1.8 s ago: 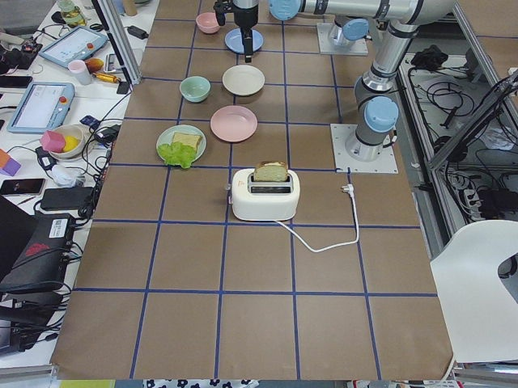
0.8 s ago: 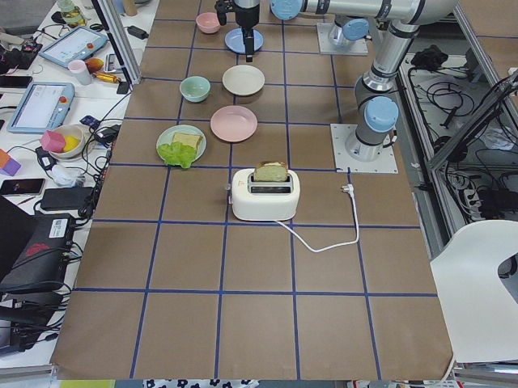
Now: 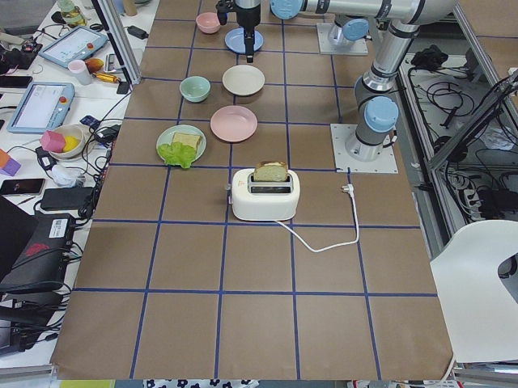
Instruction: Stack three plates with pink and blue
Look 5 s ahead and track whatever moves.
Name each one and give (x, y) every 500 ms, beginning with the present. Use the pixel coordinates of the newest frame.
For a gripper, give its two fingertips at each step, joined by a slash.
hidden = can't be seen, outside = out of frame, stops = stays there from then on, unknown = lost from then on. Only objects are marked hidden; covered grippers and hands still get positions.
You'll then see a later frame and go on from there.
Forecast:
pink plate: (234, 124) (234, 124) (234, 124) (234, 124) (234, 124) (234, 124) (234, 124) (234, 124) (234, 124) (235, 124) (233, 110)
right gripper: (250, 62)/(250, 58) (250, 63)/(250, 59) (250, 64)/(250, 60) (249, 65)/(249, 61) (247, 69)/(247, 64) (243, 83)/(243, 78) (239, 98)/(239, 92) (237, 102)/(237, 97) (234, 105)/(234, 101) (232, 108)/(232, 104) (230, 93)/(230, 90)

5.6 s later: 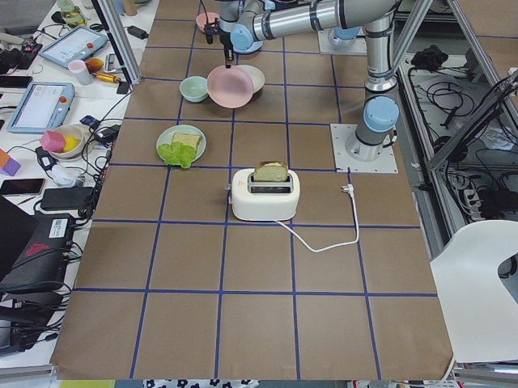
pink plate: (230, 86) (234, 84) (238, 81) (242, 79) stops
right gripper: (228, 68)/(228, 65) (232, 67)/(232, 64) (236, 66)/(236, 62) (239, 65)/(239, 61) (236, 64)/(236, 60) (231, 64)/(231, 59) (234, 61)/(234, 56) (241, 57)/(241, 53) stops

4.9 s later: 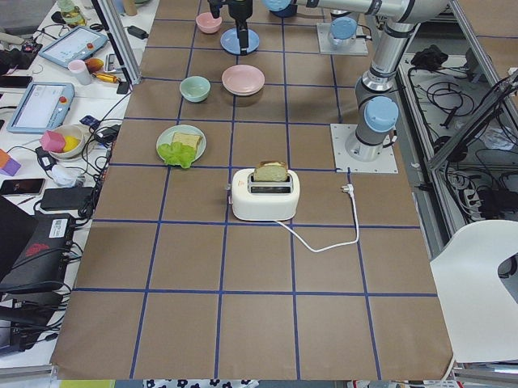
blue plate: (240, 41) (238, 40) (236, 39) (235, 41) (233, 42) (233, 45) (238, 52) (242, 59) (243, 63) (244, 68) (244, 72)
left gripper: (240, 32)/(240, 29) (239, 29)/(239, 26) (238, 27)/(238, 24) (237, 28)/(237, 25) (236, 29)/(236, 26) (236, 31)/(236, 28) (240, 38)/(240, 34) (244, 43)/(244, 40) (245, 48)/(245, 45) (246, 53)/(246, 50) (247, 58)/(247, 54)

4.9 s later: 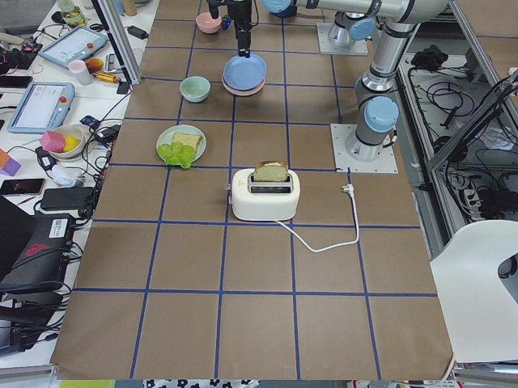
left gripper: (247, 57)/(247, 54) (247, 58)/(247, 55) (246, 59)/(246, 56) (246, 60)/(246, 57) (245, 60)/(245, 57) (238, 53)/(238, 49) (231, 44)/(231, 39) outside outside outside outside

